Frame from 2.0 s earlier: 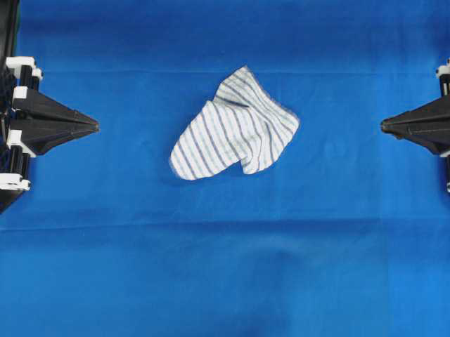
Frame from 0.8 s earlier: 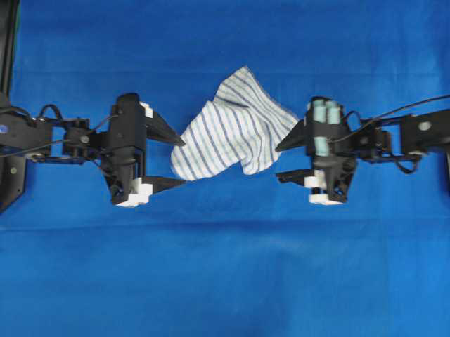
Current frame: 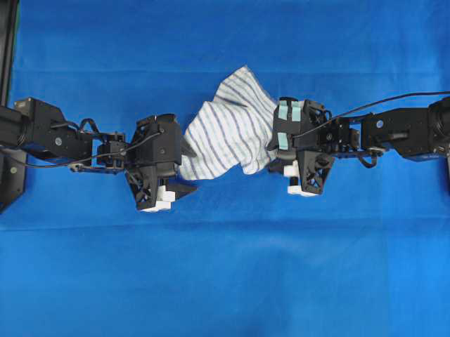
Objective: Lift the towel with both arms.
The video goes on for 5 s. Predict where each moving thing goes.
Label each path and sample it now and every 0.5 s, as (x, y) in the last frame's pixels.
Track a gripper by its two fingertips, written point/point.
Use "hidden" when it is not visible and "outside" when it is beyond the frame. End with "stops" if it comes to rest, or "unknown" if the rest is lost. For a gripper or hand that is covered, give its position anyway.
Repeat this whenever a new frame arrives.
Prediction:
blue-striped white towel: (236, 128) (235, 129) (230, 151) (228, 122) (226, 117) (244, 145) stops
robot's left gripper: (198, 152)/(198, 192) (200, 170)/(200, 173) (203, 151)/(203, 155) (180, 120)/(179, 126) (173, 110)/(173, 117) (174, 77)/(170, 148) (205, 112)/(202, 172) (214, 150)/(211, 198) (214, 165)/(210, 208) (210, 179)/(208, 196) (210, 179)/(210, 182)
robot's right gripper: (267, 173)/(270, 139) (266, 158)/(267, 145) (270, 135)/(272, 119) (287, 97)/(288, 77) (288, 90)/(289, 69) (288, 115)/(291, 51) (291, 156)/(293, 104) (282, 209)/(281, 164) (280, 230)/(278, 189) (276, 212)/(276, 193) (272, 199)/(271, 183)

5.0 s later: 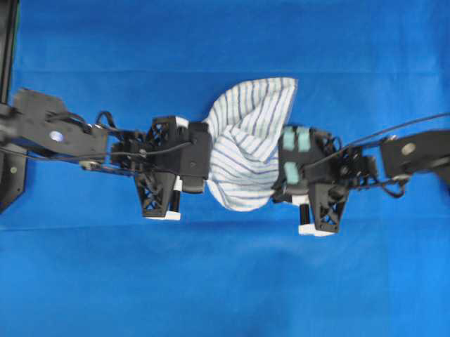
blue-striped white towel: (246, 146) (230, 138) (215, 111) (208, 101) (214, 107) (214, 128) (214, 128) (214, 128) (214, 128) (215, 129) (216, 140)
robot's left gripper: (210, 179)/(210, 183) (185, 136)/(184, 140) (146, 85)/(146, 90) (151, 83)/(151, 89) (152, 49)/(150, 122) (170, 94)/(166, 159) (178, 131)/(175, 184) (178, 152)/(177, 197) (175, 168)/(175, 186) (172, 167)/(172, 170) (156, 140)/(155, 145)
robot's right gripper: (272, 201)/(272, 185) (268, 128)/(270, 109) (272, 78)/(276, 54) (276, 76)/(279, 52) (276, 94)/(287, 25) (281, 127)/(289, 68) (282, 164)/(291, 119) (275, 176)/(284, 138) (277, 165)/(281, 150) (275, 158)/(279, 145) (286, 120)/(291, 103)

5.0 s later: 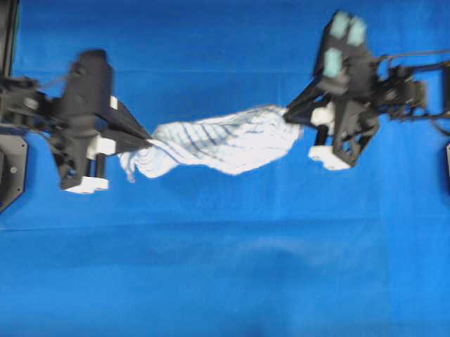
blue-striped white towel: (216, 142) (222, 100) (224, 95) (231, 134) (233, 148) (233, 148) (233, 148) (233, 148) (232, 148) (229, 145) (223, 138)
robot's left gripper: (157, 141)/(157, 146) (142, 114)/(141, 120) (136, 100)/(136, 107) (136, 77)/(132, 125) (143, 87)/(138, 153) (163, 126)/(159, 179) (181, 147)/(178, 192) (186, 157)/(184, 198) (188, 168)/(187, 176) (189, 168)/(189, 172) (185, 154)/(185, 158)
robot's right gripper: (285, 122)/(290, 105) (314, 63)/(320, 43) (317, 47)/(324, 25) (313, 69)/(325, 17) (311, 94)/(329, 33) (287, 160)/(297, 110) (270, 188)/(276, 144) (263, 202)/(266, 161) (262, 195)/(263, 174) (263, 189)/(264, 174) (266, 159)/(269, 141)

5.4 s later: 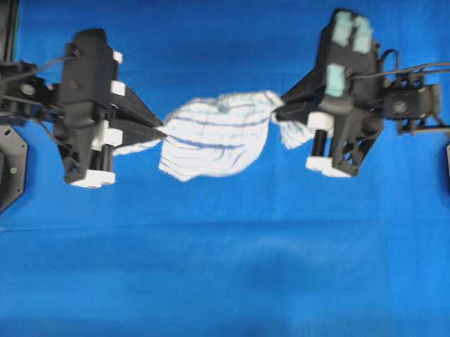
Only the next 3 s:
blue-striped white towel: (219, 133) (218, 106) (222, 89) (245, 118) (268, 146) stops
robot's left gripper: (172, 130)/(172, 136) (158, 103)/(158, 109) (152, 88)/(151, 95) (136, 41)/(130, 123) (152, 62)/(147, 135) (168, 84)/(164, 150) (173, 100)/(170, 159)
robot's right gripper: (277, 118)/(281, 97) (292, 73)/(299, 47) (301, 60)/(308, 32) (294, 83)/(312, 7) (292, 88)/(309, 17) (278, 128)/(289, 66) (280, 155)/(285, 101)

